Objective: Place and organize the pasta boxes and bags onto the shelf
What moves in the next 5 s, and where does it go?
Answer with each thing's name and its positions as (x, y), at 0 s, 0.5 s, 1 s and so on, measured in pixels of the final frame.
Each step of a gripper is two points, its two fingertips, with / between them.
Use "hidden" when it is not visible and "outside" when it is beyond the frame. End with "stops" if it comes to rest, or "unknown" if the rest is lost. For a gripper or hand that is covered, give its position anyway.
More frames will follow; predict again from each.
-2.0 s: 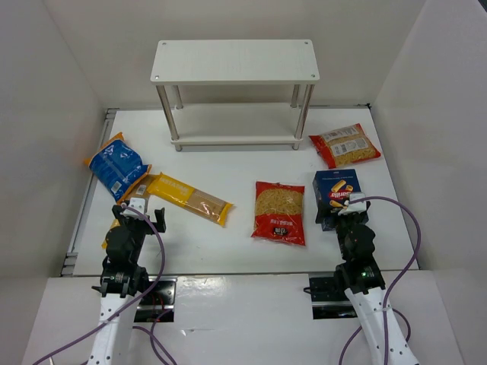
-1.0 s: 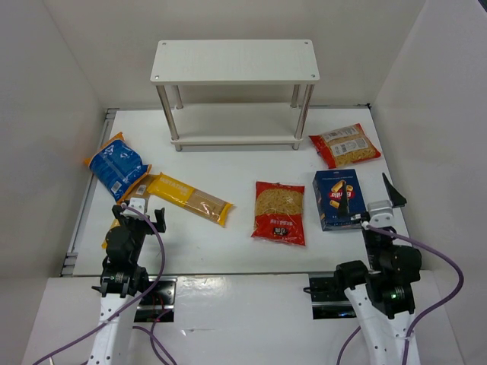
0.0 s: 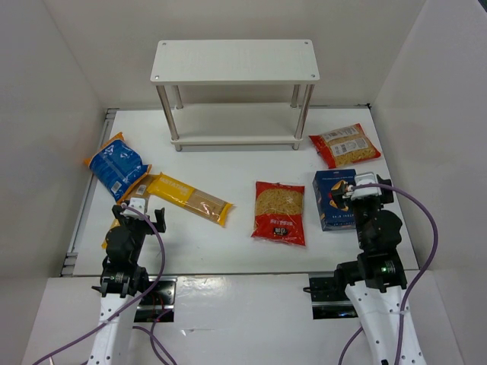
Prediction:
robot's left gripper: (136, 204)/(163, 208) (136, 202)/(162, 207) (107, 171)/(141, 181) (82, 151)/(119, 153) (114, 168)/(143, 167) (111, 165)/(138, 162) (123, 169)/(148, 170) (125, 170)/(148, 175) (125, 169)/(144, 174) (133, 169)/(133, 169) (130, 163)/(130, 163)
robot's right gripper: (344, 181)/(376, 174) (345, 181)/(377, 175) (347, 166)/(380, 158) (336, 158)/(367, 148) (322, 165)/(349, 155) (319, 168)/(345, 158) (316, 169)/(342, 159) (316, 169)/(341, 159) stops

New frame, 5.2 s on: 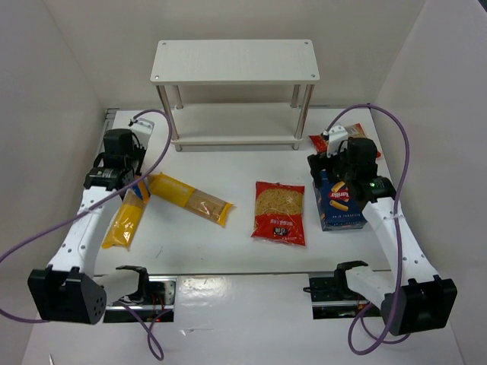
blue and orange pasta bag: (126, 170) (164, 181) (193, 196) (188, 209) (188, 209) (187, 212) (187, 218) (205, 206) (229, 174) (247, 133) (252, 85)
robot's left gripper: (131, 159)/(131, 159) (162, 170)/(162, 170) (183, 180)/(183, 180) (183, 195)/(183, 195) (184, 195)/(184, 195) (184, 195)/(184, 195) (185, 198)/(185, 198) (174, 177)/(180, 186) (128, 162)/(150, 168) (119, 175)/(142, 178) (116, 176)/(145, 179)
robot's right gripper: (312, 172)/(336, 161) (296, 180)/(316, 163) (262, 194)/(269, 169) (234, 186)/(229, 160) (220, 205)/(207, 182) (213, 217)/(198, 196) (201, 224)/(198, 221) (216, 219)/(213, 211) (236, 184)/(238, 176) (255, 146)/(261, 140) (254, 100)/(261, 93)

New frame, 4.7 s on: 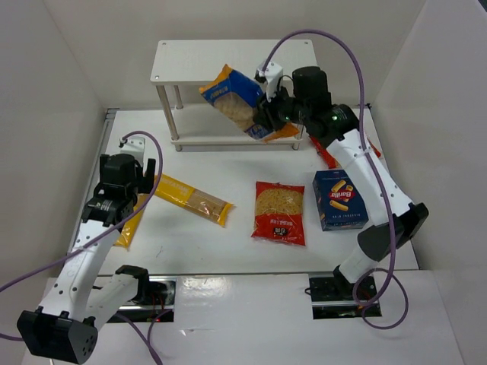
blue and orange pasta bag: (245, 105) (257, 67) (268, 49) (274, 43) (281, 37) (278, 39) (279, 36) (284, 30) (284, 28) (283, 27) (283, 34)
robot's left gripper: (113, 174)/(143, 176) (116, 176)/(145, 179) (117, 176)/(146, 180) (117, 177)/(145, 181) (116, 177)/(145, 181) (117, 178)/(146, 182) (120, 178)/(148, 183) (122, 179)/(150, 185) stops
robot's right gripper: (254, 119)/(260, 112) (259, 79)/(267, 73) (272, 64)/(280, 60) (274, 56)/(281, 52) (283, 43)/(290, 40) (277, 47)/(283, 44) (284, 42)/(289, 40) (283, 32)/(288, 30) (281, 29)/(286, 27) (282, 28)/(287, 26) (281, 30)/(297, 26)

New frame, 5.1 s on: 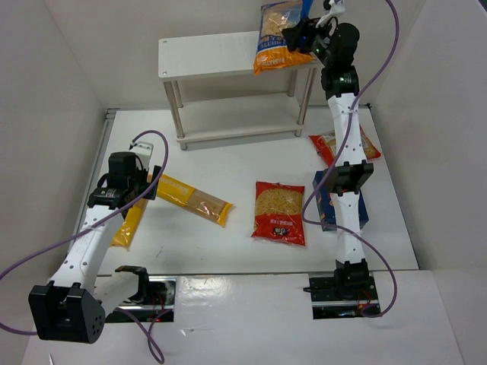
robot's left gripper: (122, 181)/(150, 187) (123, 181)/(150, 187) (123, 180)/(150, 187) (124, 180)/(151, 187) (123, 180)/(151, 187) (123, 180)/(151, 186) (123, 179)/(151, 186) (121, 177)/(149, 184) (117, 177)/(146, 183) (116, 177)/(145, 182) (114, 176)/(143, 180)
robot's right gripper: (281, 31)/(298, 27) (279, 31)/(301, 25) (274, 28)/(299, 21) (275, 29)/(302, 20) (282, 24)/(311, 15) (287, 29)/(316, 20) (295, 30)/(326, 21) (311, 42)/(343, 31) (293, 77)/(318, 67) (309, 105)/(339, 94) (305, 147)/(331, 135)

